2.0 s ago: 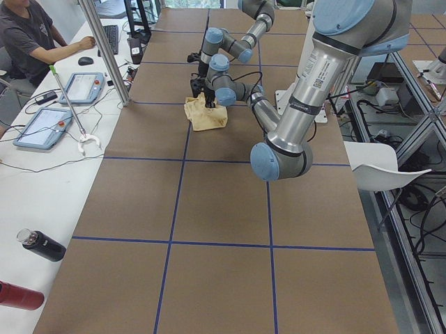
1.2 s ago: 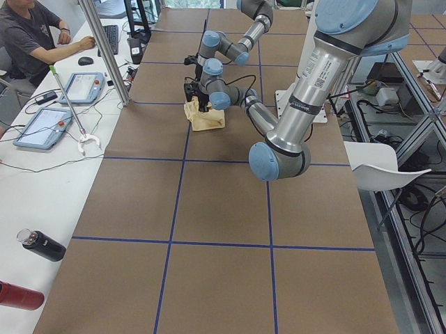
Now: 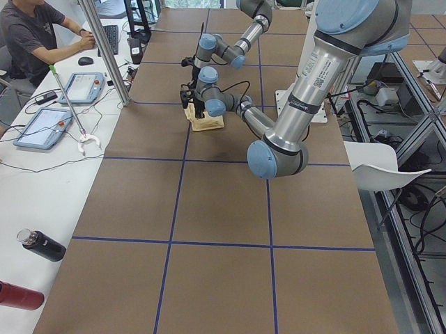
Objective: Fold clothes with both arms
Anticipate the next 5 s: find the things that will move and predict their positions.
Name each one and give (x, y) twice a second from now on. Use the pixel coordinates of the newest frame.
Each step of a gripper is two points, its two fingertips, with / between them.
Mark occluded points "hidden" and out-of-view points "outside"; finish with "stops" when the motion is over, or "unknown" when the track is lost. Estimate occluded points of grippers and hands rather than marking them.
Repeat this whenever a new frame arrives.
robot's left gripper: (196, 117)/(196, 116) (197, 118)/(196, 115) (199, 121)/(196, 107) (197, 119)/(194, 104) (194, 127)/(193, 111) (192, 132)/(191, 116) (192, 134)/(191, 118) (192, 136)/(191, 120) (190, 137)/(188, 121) (183, 137)/(183, 121) (169, 145)/(172, 127)
robot's right gripper: (192, 97)/(193, 97) (191, 97)/(192, 96) (186, 95)/(194, 92) (190, 95)/(198, 91) (208, 102)/(211, 94) (215, 107)/(214, 97) (209, 112)/(208, 102) (193, 113)/(194, 103) (176, 108)/(177, 99) (169, 98)/(171, 88) (166, 69)/(169, 59)

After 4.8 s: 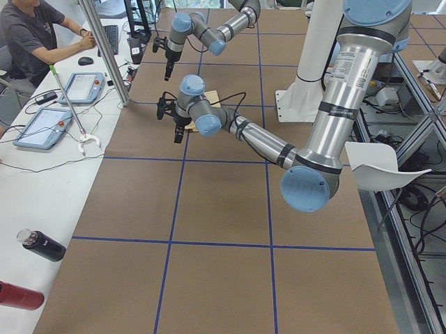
robot's left gripper: (176, 142)/(178, 125) (161, 146)/(166, 128) (161, 155)/(167, 137) (158, 175)/(168, 158) (153, 201)/(167, 184) (159, 217)/(174, 199) (172, 226)/(185, 205) (183, 232)/(193, 210) (188, 237)/(197, 214) (195, 244)/(204, 221) (196, 245)/(205, 222)
robot's right gripper: (166, 80)/(169, 70) (169, 51)/(172, 43) (177, 30)/(178, 23) (187, 15)/(187, 7) (199, 2)/outside outside (213, 1)/outside (217, 4)/outside (220, 7)/(221, 1) stops

